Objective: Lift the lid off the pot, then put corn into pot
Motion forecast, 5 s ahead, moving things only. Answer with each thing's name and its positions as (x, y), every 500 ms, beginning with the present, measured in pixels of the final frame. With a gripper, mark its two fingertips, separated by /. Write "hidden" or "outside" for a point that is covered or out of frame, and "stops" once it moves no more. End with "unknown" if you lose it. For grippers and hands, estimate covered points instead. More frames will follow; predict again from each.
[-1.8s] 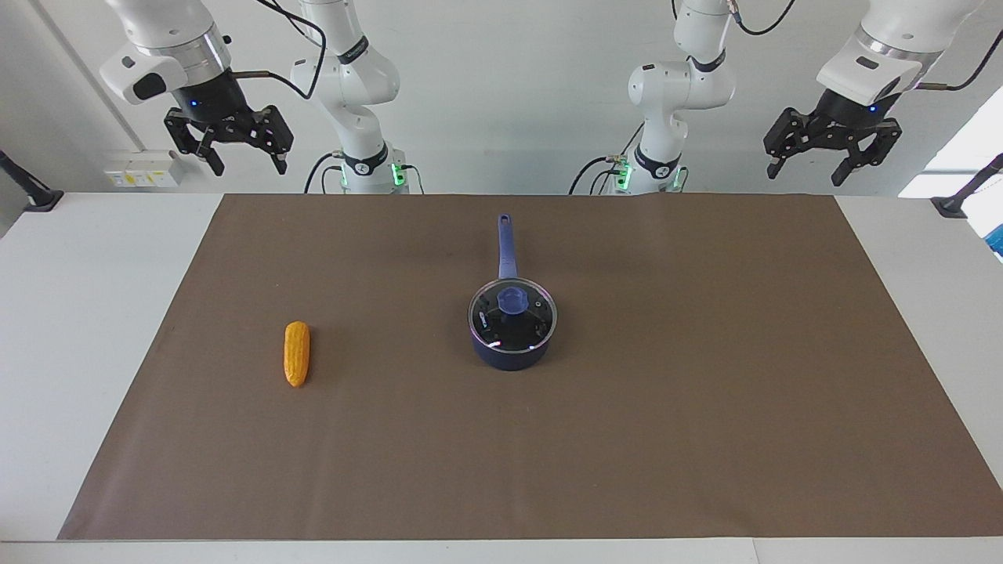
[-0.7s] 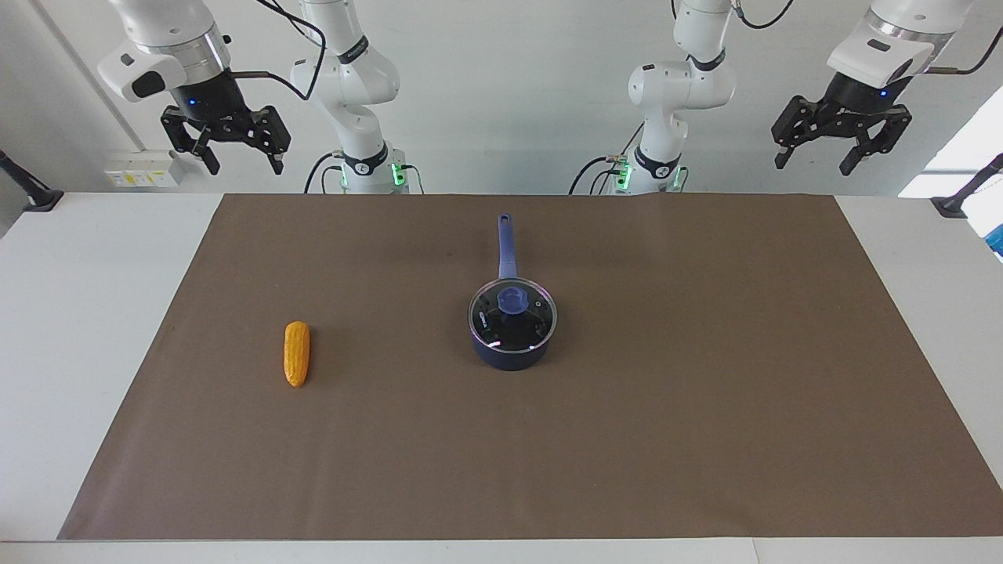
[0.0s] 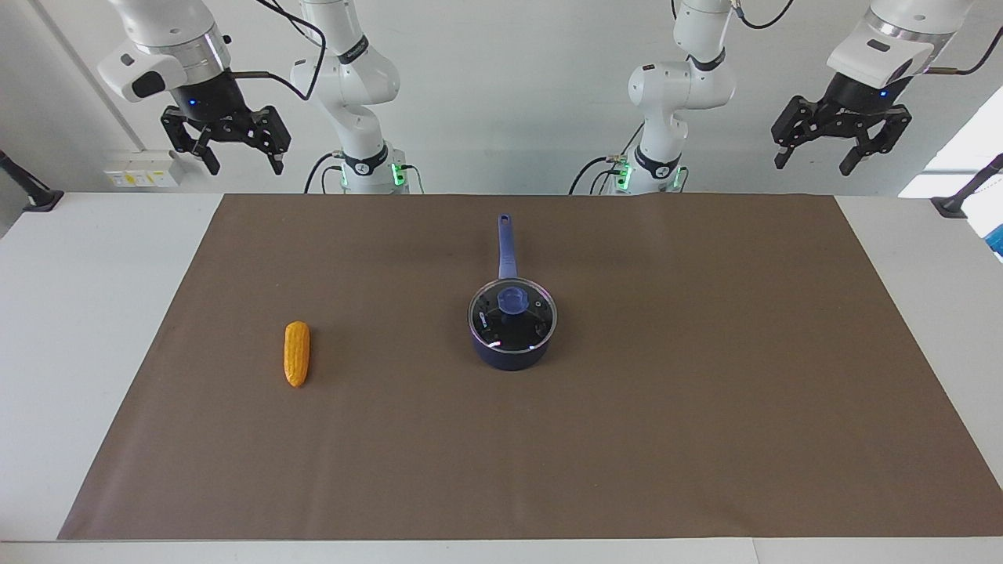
robot's left gripper: (781, 164)/(842, 170) (777, 162)/(838, 168) (760, 163)/(821, 170) (674, 186)/(732, 192) (606, 218)/(660, 223) (546, 247)/(598, 252) (507, 279)/(554, 281) (492, 295)/(538, 296) (486, 298)/(531, 298) (492, 301)/(528, 301) (498, 303)/(527, 303)
robot's right gripper: (218, 170)/(277, 170) (218, 170)/(277, 170) (219, 170)/(278, 170) (220, 170)/(278, 170) (219, 170)/(277, 170) (221, 170)/(279, 170) (210, 194)/(266, 196) (227, 266)/(277, 269) (244, 313)/(292, 315) (264, 342)/(309, 343) (272, 349)/(316, 351)

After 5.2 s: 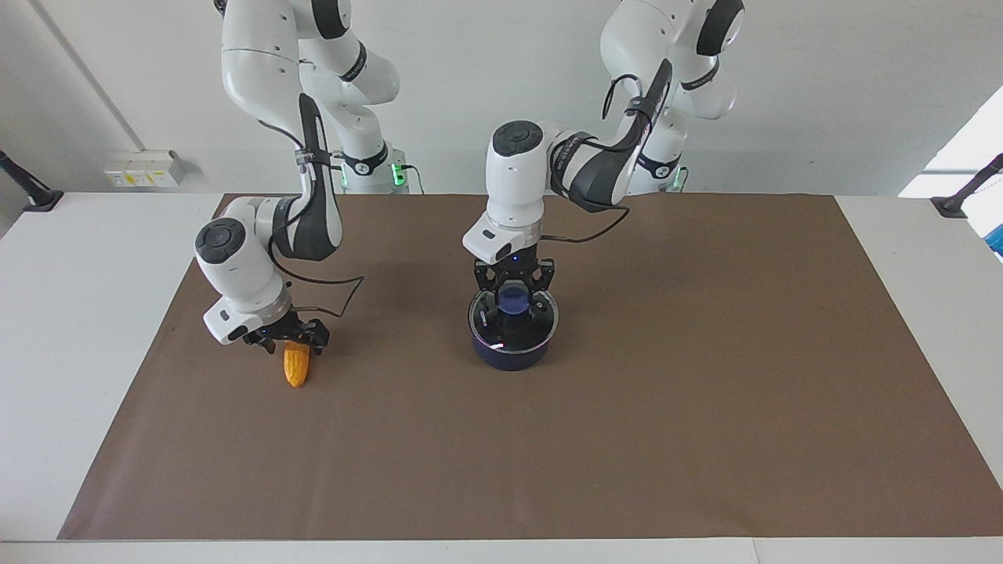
yellow corn cob: (296, 354) (296, 355) (291, 361) (288, 330) (397, 305) (466, 298) (506, 312) (510, 317) (514, 321) (519, 326) (531, 330)
glass lid with blue knob: (514, 313) (521, 311) (563, 307) (627, 323) (663, 330) (720, 334) (750, 338) (736, 337) stops
robot's left gripper: (498, 303)/(527, 303) (510, 293)/(540, 292) (561, 295)/(593, 294) (618, 311)/(650, 313) (667, 317)/(698, 320) (734, 321)/(766, 326) (744, 324)/(773, 330) (730, 324)/(758, 330) (729, 324)/(756, 330) (726, 324)/(753, 330) (731, 326)/(768, 334)
robot's right gripper: (273, 350)/(317, 351) (283, 352)/(310, 353) (279, 356)/(298, 356) (304, 311)/(324, 312) (420, 290)/(439, 294) (485, 299)/(503, 302) (502, 307)/(520, 310) (504, 312)/(521, 315) (508, 317)/(526, 320) (508, 321)/(531, 324) (456, 321)/(502, 323)

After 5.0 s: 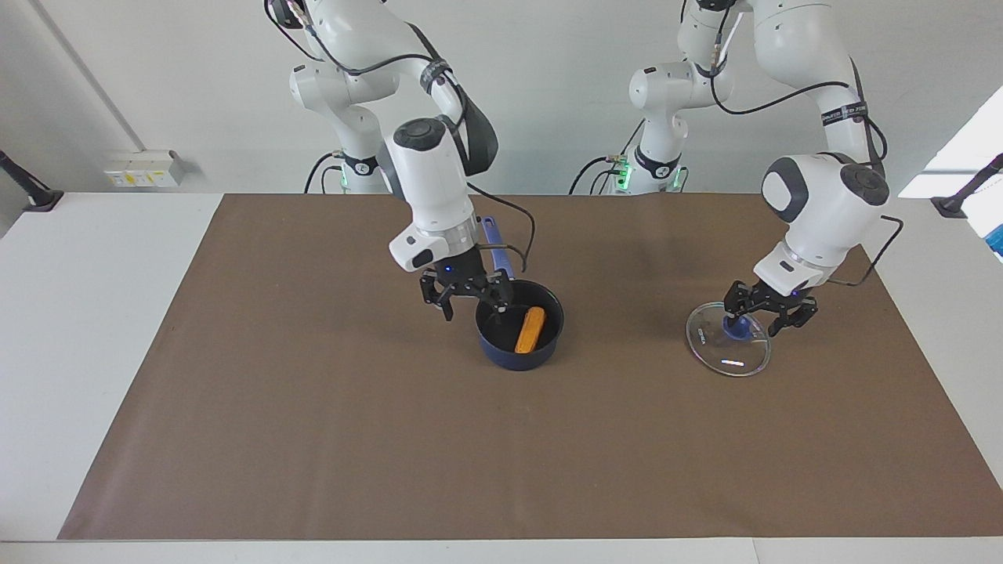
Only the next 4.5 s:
robot's left gripper: (731, 326)/(769, 334) (761, 285)/(815, 297) (791, 208)/(854, 220) (789, 184)/(852, 196) (781, 179)/(844, 191) (791, 176)/(854, 187) (792, 168)/(856, 179) stops
robot's right gripper: (455, 320)/(500, 322) (358, 285)/(408, 290) (305, 240)/(358, 245) (256, 202)/(314, 204) (197, 193)/(255, 193) (200, 192)/(259, 192) (205, 193)/(264, 192) (211, 166)/(269, 165) (210, 157)/(268, 156) (211, 157)/(269, 156)

